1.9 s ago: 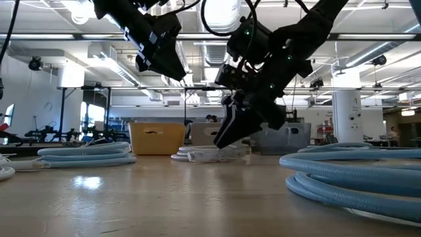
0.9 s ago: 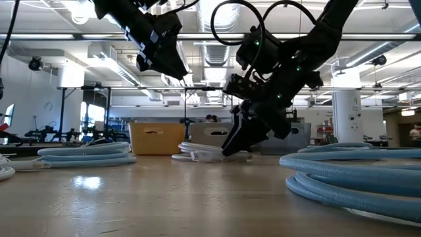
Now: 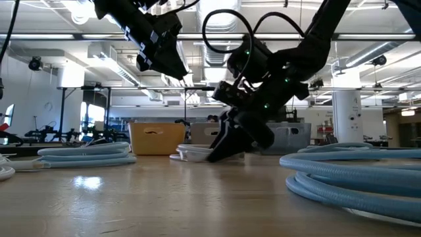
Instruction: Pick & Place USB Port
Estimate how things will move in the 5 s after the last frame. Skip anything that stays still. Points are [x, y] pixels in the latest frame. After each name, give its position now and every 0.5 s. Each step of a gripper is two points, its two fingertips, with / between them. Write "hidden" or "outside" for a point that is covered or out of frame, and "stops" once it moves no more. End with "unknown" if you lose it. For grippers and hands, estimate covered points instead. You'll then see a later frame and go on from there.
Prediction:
coiled white USB cable: [207, 153] [215, 140] [212, 117] [209, 98] [205, 94] [202, 91] [206, 116] [208, 128] [209, 130] stops
robot's left gripper: [182, 78]/[186, 75] [182, 78]/[185, 75] [183, 77]/[187, 74] [185, 69]/[189, 66] [185, 69]/[188, 66] [186, 60]/[189, 56] [181, 52]/[185, 49] [177, 57]/[180, 55] [174, 59]/[176, 55] [131, 55]/[125, 48] [35, 102]/[21, 98]
robot's right gripper: [214, 173]/[211, 168] [216, 139]/[216, 139] [208, 99]/[209, 99] [200, 90]/[200, 91] [194, 73]/[195, 75] [195, 89]/[197, 91] [196, 112]/[198, 113] [192, 105]/[196, 108] [203, 88]/[208, 92] [219, 73]/[221, 78] [224, 74]/[224, 79]

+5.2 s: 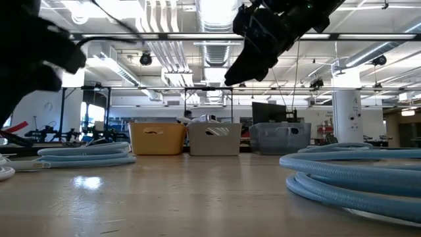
coiled white USB cable: [9, 167] [10, 167] [23, 147] [118, 95] [196, 69] [210, 90] [210, 110] [209, 126] stops
robot's left gripper: outside outside outside [128, 86]/[125, 85] [193, 68]/[195, 68] [187, 111]/[190, 111] [183, 122]/[189, 122] [190, 94]/[197, 92] [192, 87]/[196, 84] [202, 97]/[206, 94] [205, 94]/[209, 91]
robot's right gripper: [227, 78]/[227, 83] [227, 77]/[226, 82] [227, 77]/[226, 82] [240, 74]/[239, 79] [272, 71]/[270, 76] [276, 66]/[273, 71] [276, 66]/[273, 72] [276, 67]/[274, 72] [298, 103]/[296, 107] [328, 142]/[329, 142] [330, 153]/[329, 155]

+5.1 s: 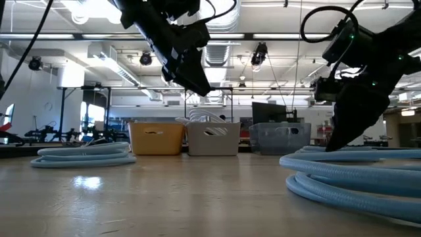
coiled blue USB cable: [336, 153] [333, 153] [330, 153] [327, 153] [292, 110] [274, 93] [260, 90] [253, 118] [250, 128] [259, 136] [259, 136]
translucent gray plastic bin: [280, 138] [279, 138] [277, 138] [276, 138] [268, 138] stops
robot's left gripper: [205, 94]/[209, 92] [205, 94]/[209, 92] [205, 94]/[209, 91] [206, 93]/[210, 91] [206, 93]/[210, 91] [208, 92]/[212, 89] [209, 91]/[213, 88] [209, 91]/[213, 88] [208, 92]/[212, 89] [199, 96]/[201, 93] [178, 70]/[179, 65]
robot's right gripper: [327, 152]/[327, 154] [314, 141]/[313, 143] [330, 164]/[329, 165] [321, 160]/[321, 160] [295, 103]/[295, 103] [272, 86]/[272, 86] [249, 81]/[249, 82] [241, 107]/[241, 108] [241, 109]/[243, 111] [249, 100]/[252, 103] [284, 73]/[279, 83]

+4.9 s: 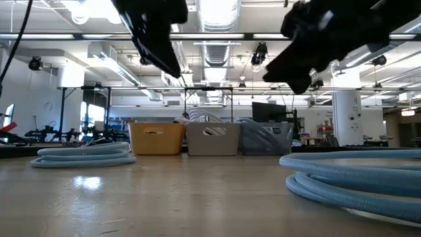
coiled blue USB cable: [362, 182] [362, 187] [362, 194] [361, 193] [361, 194] [358, 187] [346, 170] [298, 125] [261, 102] [259, 98] [260, 103]
robot's left gripper: [179, 78]/[179, 73] [162, 73]/[165, 69] [155, 80]/[157, 77] [155, 82]/[157, 79] [155, 82]/[158, 78] [155, 81]/[158, 78] [156, 81]/[159, 78] [159, 79]/[162, 75] stops
robot's right gripper: [266, 72]/[264, 79] [363, 148]/[350, 156] [352, 181]/[334, 182] [357, 159]/[338, 159] [374, 171]/[352, 172] [357, 200]/[343, 197] [317, 163]/[317, 163] [271, 90]/[271, 90] [261, 86]/[261, 86] [260, 81]/[260, 81] [265, 91]/[265, 91]

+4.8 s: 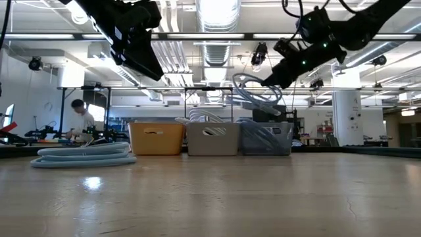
coiled blue USB cable: [258, 95] [264, 115] [265, 128] stops
coiled blue USB cable: [85, 155] [85, 155] [85, 155] [85, 155] [85, 155] [90, 153] [118, 141] [161, 105] [182, 96] [197, 91] [202, 88]
robot's left gripper: [160, 78]/[163, 75] [162, 76]/[165, 73] [163, 75]/[167, 71] [158, 79]/[160, 77] [136, 98]/[136, 97] [95, 145]/[92, 148] [103, 157]/[101, 158] [161, 97]/[162, 97] [175, 81]/[177, 81] [188, 75]/[190, 76] [197, 64]/[198, 65]
robot's right gripper: [261, 84]/[261, 84] [271, 102]/[271, 102] [259, 121]/[262, 119] [262, 107]/[266, 106] [253, 98]/[255, 99] [245, 83]/[244, 86] [244, 79]/[243, 84] [231, 63]/[232, 72] [215, 63]/[216, 72] [215, 72]/[219, 78] [216, 74]/[219, 79]

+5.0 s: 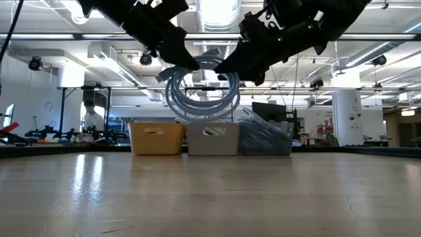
coiled blue USB cable: [202, 88] [204, 89] [213, 103] [245, 81] [279, 96] [261, 107] [249, 105] [261, 118] [259, 119] [259, 123] [259, 125]
robot's left gripper: [197, 64]/[198, 65] [197, 64]/[198, 65] [194, 70]/[197, 72] [190, 74]/[195, 77] [190, 74]/[194, 77] [190, 75]/[194, 78] [190, 75]/[194, 78] [190, 75]/[194, 78] [189, 75]/[194, 78] [188, 65]/[193, 65] [165, 32]/[170, 30]
robot's right gripper: [216, 74]/[219, 79] [217, 76]/[218, 77] [223, 87]/[224, 88] [250, 71]/[251, 71] [283, 80]/[284, 79] [261, 105]/[263, 104] [251, 92]/[253, 91] [262, 104]/[264, 104] [257, 106]/[262, 104] [246, 91]/[254, 89] [255, 75]/[262, 72]

